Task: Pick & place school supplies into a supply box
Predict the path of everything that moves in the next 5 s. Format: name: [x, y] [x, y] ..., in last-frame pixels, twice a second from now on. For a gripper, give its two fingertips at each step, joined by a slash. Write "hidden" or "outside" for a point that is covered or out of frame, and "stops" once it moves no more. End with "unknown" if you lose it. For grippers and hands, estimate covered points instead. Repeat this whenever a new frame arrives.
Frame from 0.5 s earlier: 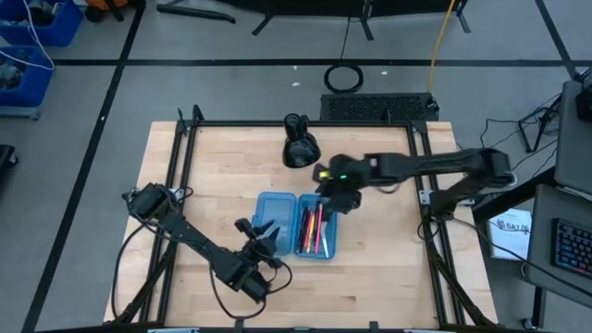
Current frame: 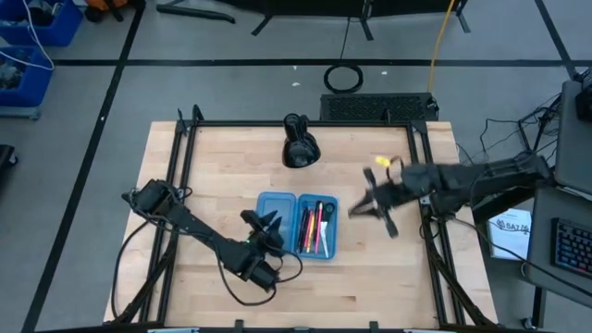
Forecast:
robot's left gripper: [277, 210]/[281, 216] [299, 226]/[299, 227] [257, 196]/[257, 196] [241, 199]/[241, 199] [237, 198]/[237, 198] [232, 197]/[232, 197] stops
robot's right gripper: [350, 208]/[349, 206] [349, 205]/[349, 205] [363, 193]/[363, 193] [363, 194]/[363, 194] [364, 191]/[364, 191] [367, 196]/[367, 196] stops

